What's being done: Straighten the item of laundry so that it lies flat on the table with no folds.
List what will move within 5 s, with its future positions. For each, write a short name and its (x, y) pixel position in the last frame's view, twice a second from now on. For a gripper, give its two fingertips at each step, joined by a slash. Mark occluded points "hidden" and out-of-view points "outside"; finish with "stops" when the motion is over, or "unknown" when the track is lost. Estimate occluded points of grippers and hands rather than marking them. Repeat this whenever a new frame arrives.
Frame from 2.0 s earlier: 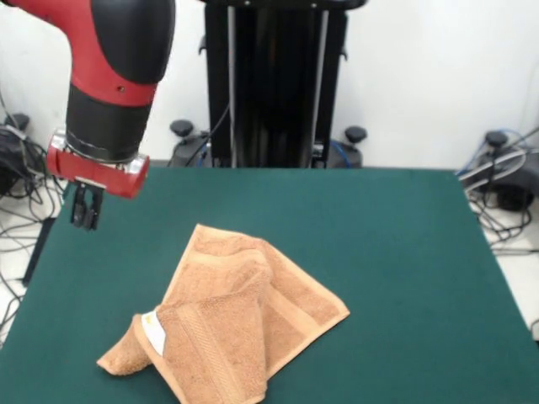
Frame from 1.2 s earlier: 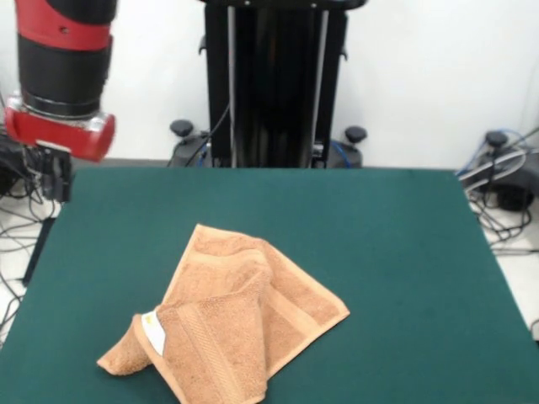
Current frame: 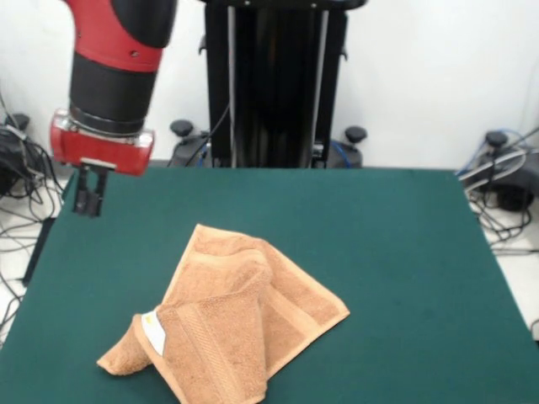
gripper: (88, 216)/(88, 216) (79, 237)/(79, 237) (90, 246)/(90, 246) (124, 264)/(124, 264) (164, 282)/(164, 282) (152, 285)/(152, 285) (142, 298)/(142, 298) (155, 284)/(155, 284) (178, 317)/(178, 317) (157, 345)/(157, 345) (162, 348)/(162, 348)

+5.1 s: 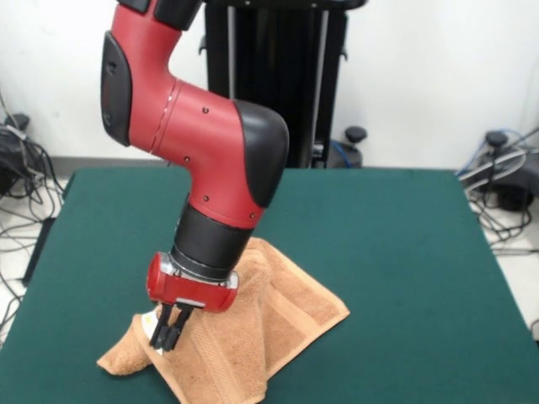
gripper: (164, 349)/(164, 349) (161, 348)/(161, 348) (142, 345)/(142, 345) (121, 349)/(121, 349) (117, 356)/(117, 356) (109, 355)/(109, 355) (120, 356)/(120, 356) (151, 361)/(151, 361) (149, 361)/(149, 361) (142, 355)/(142, 355) (154, 350)/(154, 350)

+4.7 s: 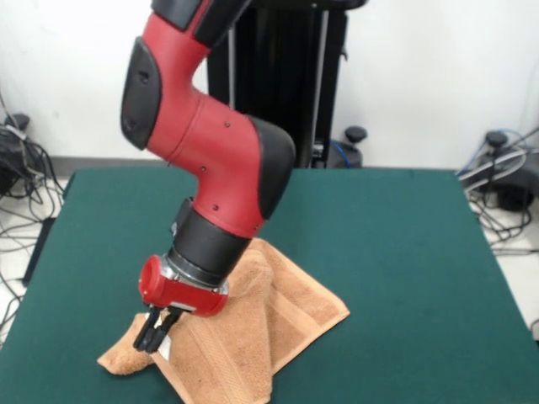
gripper: (145, 352)/(145, 352) (153, 350)/(153, 350) (126, 343)/(126, 343) (124, 263)/(124, 263) (139, 226)/(139, 226) (168, 242)/(168, 242) (238, 258)/(238, 258) (244, 281)/(244, 281) (196, 301)/(196, 301) (228, 316)/(228, 316) (222, 331)/(222, 331)

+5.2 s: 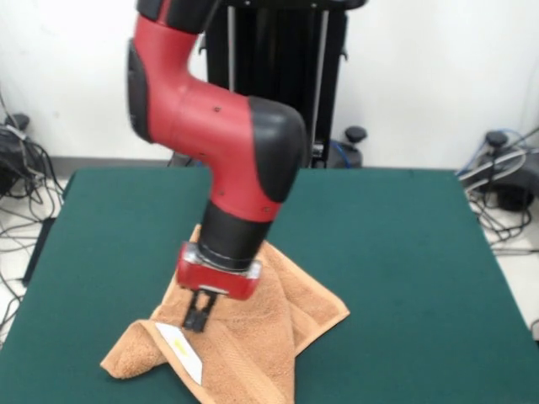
gripper: (196, 331)/(196, 331) (160, 341)/(160, 341) (177, 352)/(177, 352) (194, 352)/(194, 352) (163, 347)/(163, 347) (101, 330)/(101, 330) (110, 332)/(110, 332) (119, 334)/(119, 334) (166, 342)/(166, 342) (200, 346)/(200, 346) (190, 353)/(190, 353)

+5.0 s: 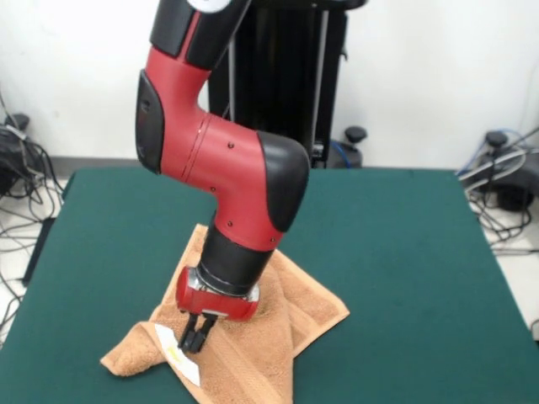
gripper: (190, 353)/(190, 353) (190, 361)/(190, 361) (174, 338)/(174, 338) (162, 308)/(162, 308) (219, 249)/(219, 249) (257, 232)/(257, 232) (232, 244)/(232, 244) (247, 266)/(247, 266) (273, 269)/(273, 269) (255, 272)/(255, 272) (230, 275)/(230, 275)

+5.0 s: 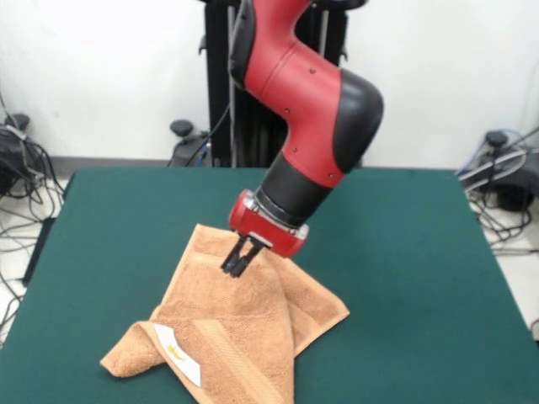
gripper: (234, 274)/(234, 274) (281, 231)/(281, 231) (301, 209)/(301, 209) (274, 288)/(274, 288) (306, 322)/(306, 322) (363, 306)/(363, 306) (345, 314)/(345, 314) (317, 322)/(317, 322) (312, 323)/(312, 323) (300, 319)/(300, 319) (289, 304)/(289, 304)

